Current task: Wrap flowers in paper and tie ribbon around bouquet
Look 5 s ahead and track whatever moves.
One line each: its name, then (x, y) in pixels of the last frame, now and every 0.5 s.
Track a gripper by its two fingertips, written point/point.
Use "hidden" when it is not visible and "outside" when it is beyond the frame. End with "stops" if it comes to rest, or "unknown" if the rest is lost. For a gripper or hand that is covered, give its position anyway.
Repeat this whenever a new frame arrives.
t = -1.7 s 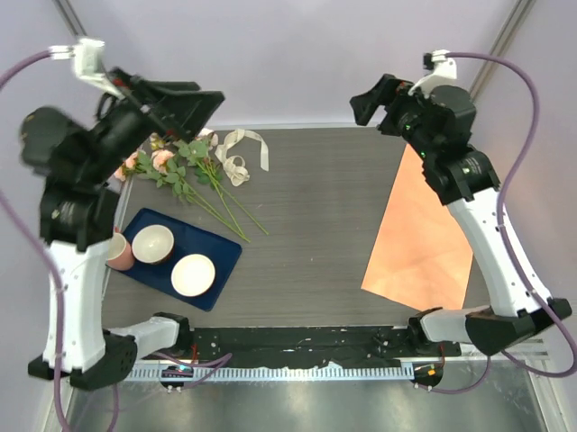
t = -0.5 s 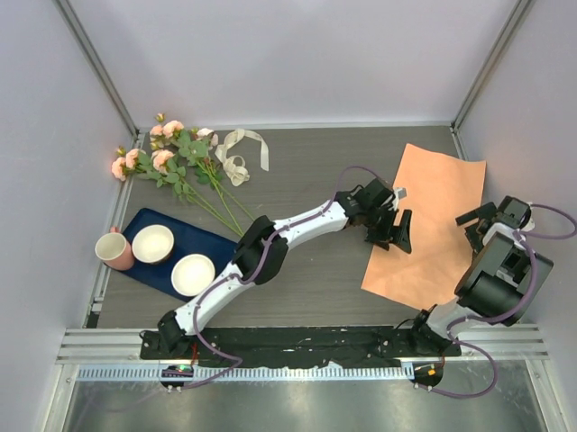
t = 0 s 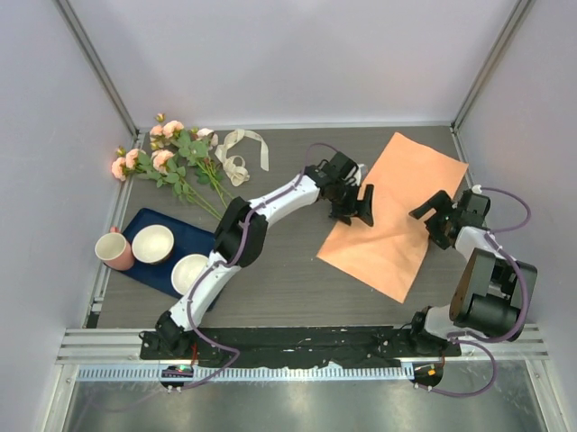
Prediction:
orange and tan wrapping paper: (395, 214) (389, 215) (385, 215) (384, 213) (383, 212) (383, 212) (384, 214) (384, 214) (394, 214) (404, 220) (385, 225)
robot's left gripper: (351, 224)/(372, 225) (342, 224)/(358, 224) (342, 224)/(358, 224) (342, 224)/(358, 225) (342, 224)/(358, 225) (342, 224)/(358, 225) (342, 224)/(358, 225) (342, 225)/(358, 225) (342, 225)/(360, 226) (334, 212)/(356, 213) (299, 189)/(324, 187)
robot's right gripper: (412, 214)/(429, 234) (408, 217)/(423, 236) (409, 226)/(420, 242) (411, 220)/(420, 232) (407, 216)/(415, 228) (410, 215)/(419, 226) (413, 216)/(423, 228) (407, 215)/(415, 227) (419, 225)/(419, 225) (420, 181)/(420, 181) (355, 163)/(355, 163)

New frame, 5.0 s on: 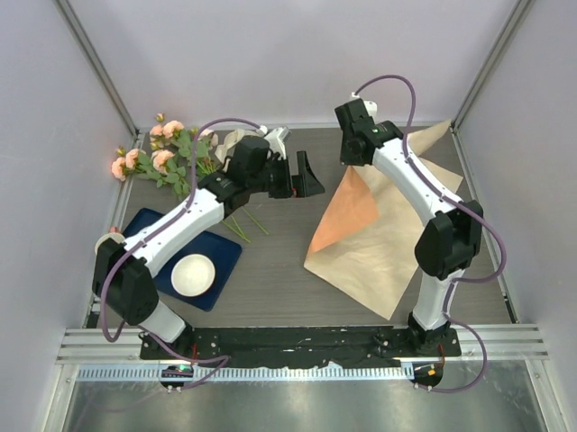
orange and tan wrapping paper: (382, 225) (379, 214) (374, 213) (367, 210) (364, 213) (365, 216) (352, 195) (347, 191) (347, 194) stops
robot's left gripper: (300, 191)/(324, 189) (338, 209)/(365, 233) (327, 200)/(333, 203) (303, 182)/(303, 182) (264, 190)/(264, 190) (273, 207)/(294, 206) (260, 204)/(287, 200) (257, 208)/(280, 197) (262, 179)/(288, 171) (225, 197)/(248, 182) (239, 191)/(253, 181)
robot's right gripper: (353, 161)/(353, 161) (351, 150)/(351, 150) (351, 151)/(351, 151) (333, 151)/(354, 154) (393, 158)/(422, 172) (345, 165)/(366, 180) (285, 152)/(307, 156) (310, 158)/(338, 161) (362, 223)/(380, 230) (386, 225)/(399, 236) (390, 223)/(404, 234)

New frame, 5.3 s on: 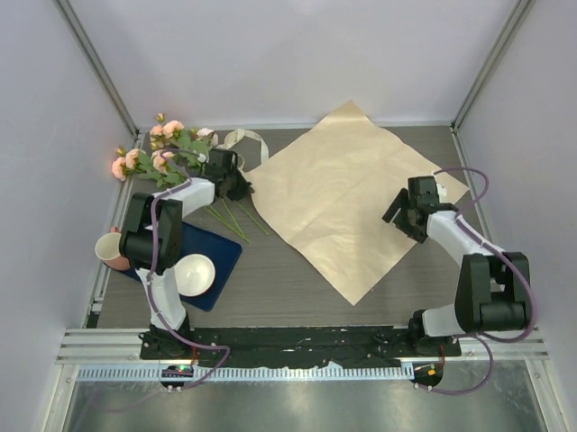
orange and tan wrapping paper: (351, 197) (379, 206) (382, 206) (376, 205) (373, 205) (379, 208) stops
peach rose stem: (192, 158) (192, 158) (192, 158) (192, 158) (192, 158) (192, 158) (192, 158) (192, 158) (191, 158) (189, 161) (187, 140)
robot's left gripper: (254, 191)/(254, 191) (287, 228)/(287, 228) (292, 236)/(292, 236) (298, 255)/(298, 255) (328, 262)/(328, 262) (349, 270)/(349, 270) (323, 272)/(347, 269) (214, 216)/(232, 199) (211, 232)/(228, 215) (204, 230)/(220, 212) (199, 223)/(215, 204)
robot's right gripper: (386, 221)/(407, 234) (347, 260)/(370, 273) (354, 270)/(370, 292) (371, 260)/(387, 284) (397, 258)/(414, 282) (417, 252)/(434, 278) (440, 220)/(461, 248) (279, 191)/(302, 185) (236, 203)/(248, 196) (227, 206)/(227, 205) (217, 176)/(217, 175)

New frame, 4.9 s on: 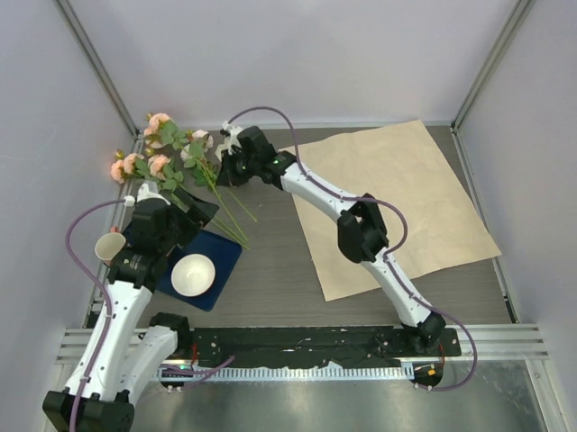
peach rose stem: (183, 150) (217, 62) (401, 139) (405, 145) (405, 151) (406, 154) (410, 154) (413, 153) stops
pale pink rose stem: (206, 169) (206, 169) (206, 169) (206, 169) (206, 169) (206, 169) (206, 169) (206, 169) (206, 169) (206, 169) (214, 159)
robot's left gripper: (199, 224)/(215, 206) (227, 219)/(241, 200) (288, 238)/(304, 229) (320, 241)/(330, 235) (319, 249)/(331, 243) (318, 249)/(331, 244) (316, 249)/(330, 245) (244, 208)/(261, 196) (208, 193)/(224, 179) (210, 202)/(219, 194) (212, 192)/(212, 192)
robot's right gripper: (217, 183)/(217, 183) (254, 140)/(254, 140) (385, 185)/(386, 185) (391, 196)/(391, 196) (384, 207)/(385, 207) (384, 204)/(384, 204) (378, 203)/(393, 209) (334, 194)/(358, 195) (262, 190)/(282, 188) (311, 188)/(331, 189) (310, 200)/(330, 201)

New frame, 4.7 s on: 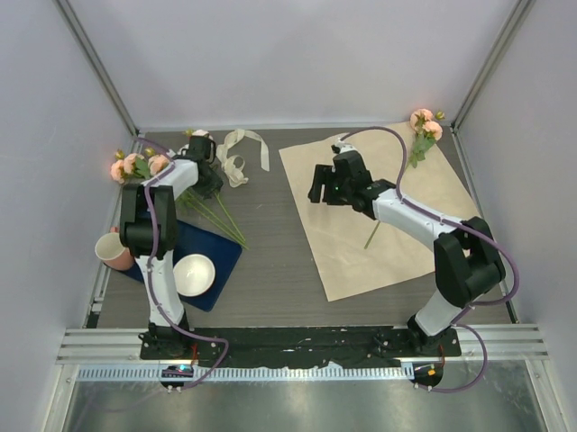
pale pink rose stem: (206, 169) (221, 149) (241, 142) (310, 149) (394, 148) (387, 155) (370, 166) stops
short peach rose stem: (178, 187) (178, 187) (178, 187) (178, 187) (178, 187) (178, 187) (178, 187) (178, 187) (178, 187) (178, 187) (182, 171)
robot's left gripper: (211, 196)/(218, 190) (207, 174)/(207, 174) (248, 188)/(248, 188) (255, 188)/(274, 181) (238, 199)/(253, 187) (206, 209)/(220, 192) (190, 199)/(201, 188) (194, 210)/(203, 202) (197, 202)/(206, 194) (197, 205)/(208, 196) (205, 202)/(205, 201)
robot's right gripper: (310, 195)/(331, 196) (293, 206)/(312, 205) (251, 211)/(263, 210) (291, 200)/(291, 200) (366, 199)/(366, 199) (373, 201)/(374, 202) (357, 187)/(377, 192) (343, 193)/(362, 196) (338, 196)/(357, 198) stops

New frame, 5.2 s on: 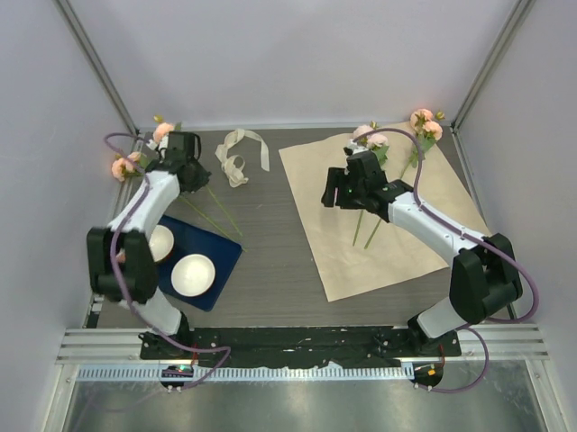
short peach rose stem: (185, 159) (266, 147) (365, 132) (378, 142) (387, 153) (392, 161) stops
long peach rose stem: (156, 184) (156, 184) (156, 184) (156, 184) (156, 184) (169, 176) (205, 156) (241, 136) (263, 140) (273, 142) (289, 132)
robot's left gripper: (205, 183)/(205, 183) (277, 181)/(277, 181) (271, 181)/(285, 172) (226, 196)/(237, 182) (204, 207)/(216, 190) (190, 217)/(201, 201) (196, 202)/(196, 201) (250, 168)/(250, 168) (275, 181)/(275, 181) (282, 187)/(282, 187) (281, 185)/(294, 178)
robot's right gripper: (322, 201)/(342, 201) (265, 209)/(280, 205) (345, 187)/(345, 187) (380, 202)/(380, 202) (373, 205)/(374, 205) (365, 203)/(379, 208) (349, 184)/(370, 188) (275, 220)/(293, 215) (283, 207)/(301, 205) (278, 206)/(289, 204) (322, 196)/(323, 196)

